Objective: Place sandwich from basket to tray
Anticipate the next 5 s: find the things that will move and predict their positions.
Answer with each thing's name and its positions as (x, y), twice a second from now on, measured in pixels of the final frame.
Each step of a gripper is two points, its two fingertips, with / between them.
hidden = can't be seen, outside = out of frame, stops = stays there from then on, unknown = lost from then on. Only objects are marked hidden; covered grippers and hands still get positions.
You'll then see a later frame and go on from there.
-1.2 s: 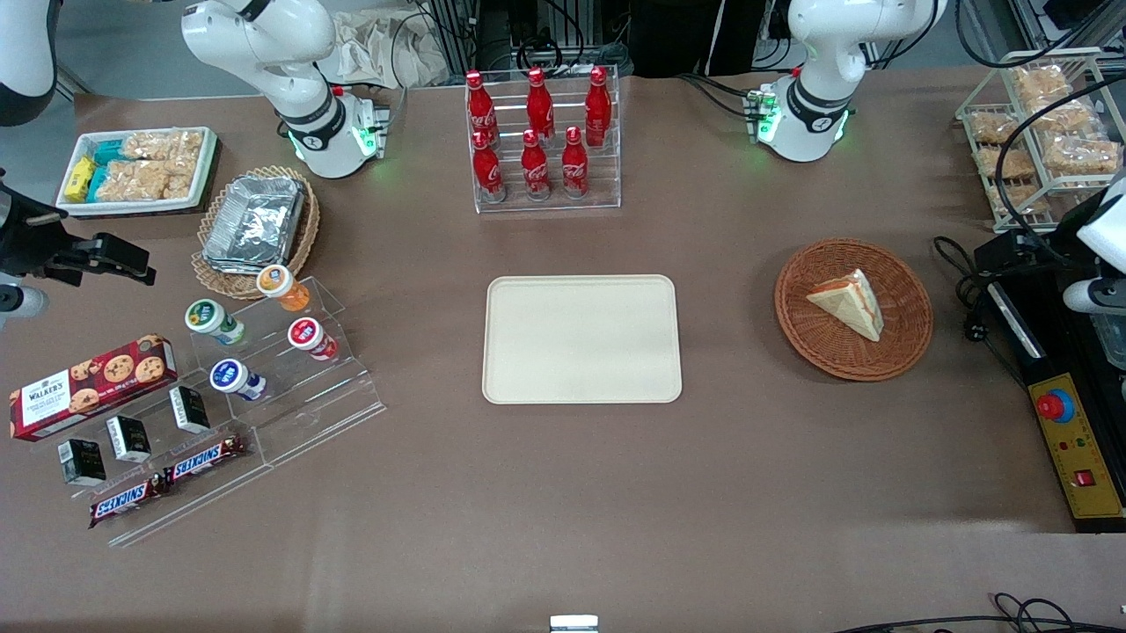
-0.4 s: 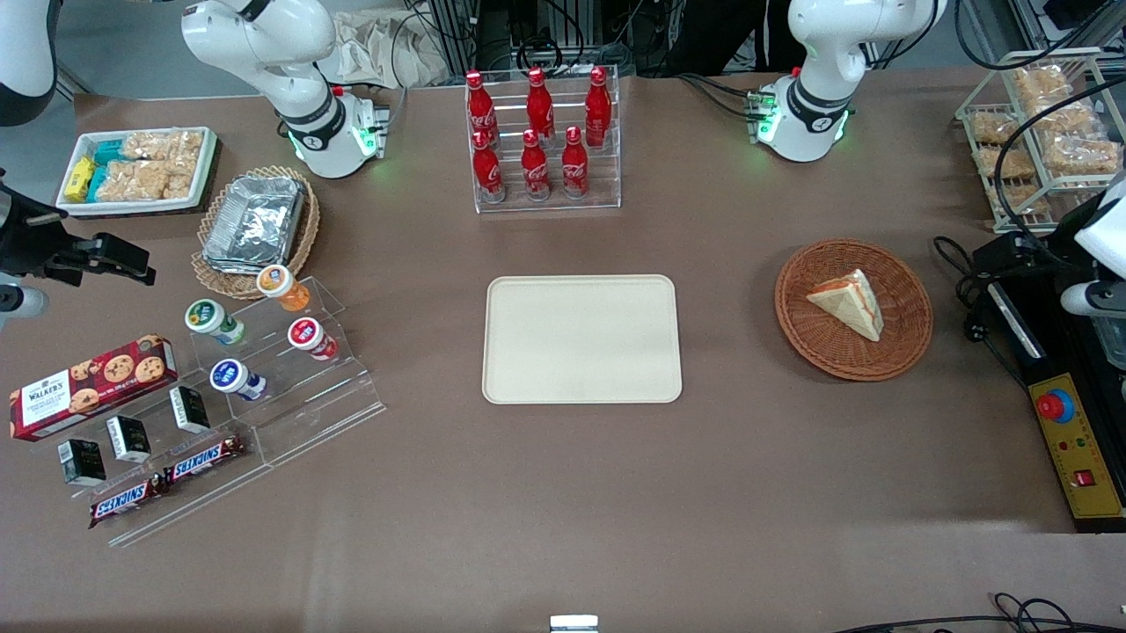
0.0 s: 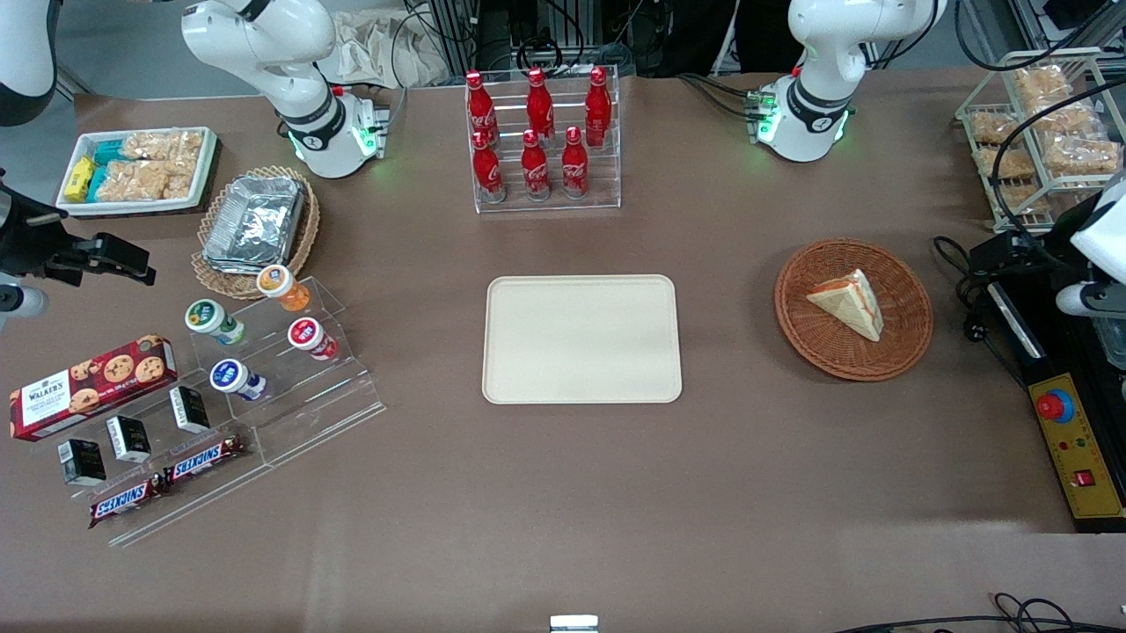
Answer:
triangular sandwich: (850, 304) (850, 304) (850, 304) (850, 304) (850, 304) (850, 305) (852, 308) (851, 311) (825, 309) (799, 307) (747, 313)
gripper: (972, 278)/(1046, 282) (944, 269)/(1010, 265) (902, 265)/(953, 244) (868, 283)/(907, 254) (846, 294)/(877, 263) (832, 306)/(860, 275) (831, 309)/(848, 286) (838, 306)/(848, 292) (852, 293)/(866, 281) (813, 290)/(831, 280) (734, 289)/(754, 284)

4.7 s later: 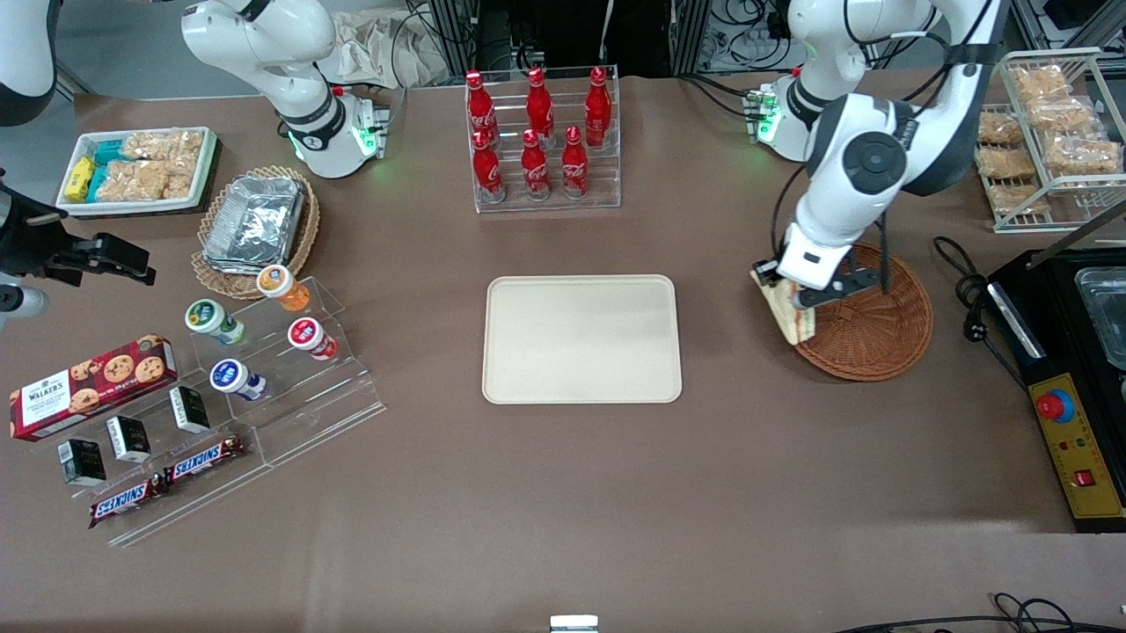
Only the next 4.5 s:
triangular sandwich: (786, 306) (709, 320) (679, 330) (658, 339) stops
gripper: (772, 285)/(791, 279) (691, 294)/(711, 290) (658, 304)/(679, 302) (645, 318)/(664, 316) (643, 319)/(661, 317) (635, 323)/(681, 317) (692, 307)/(745, 303) (806, 296)/(867, 298) (921, 291)/(988, 300) (1006, 269)/(1085, 278)

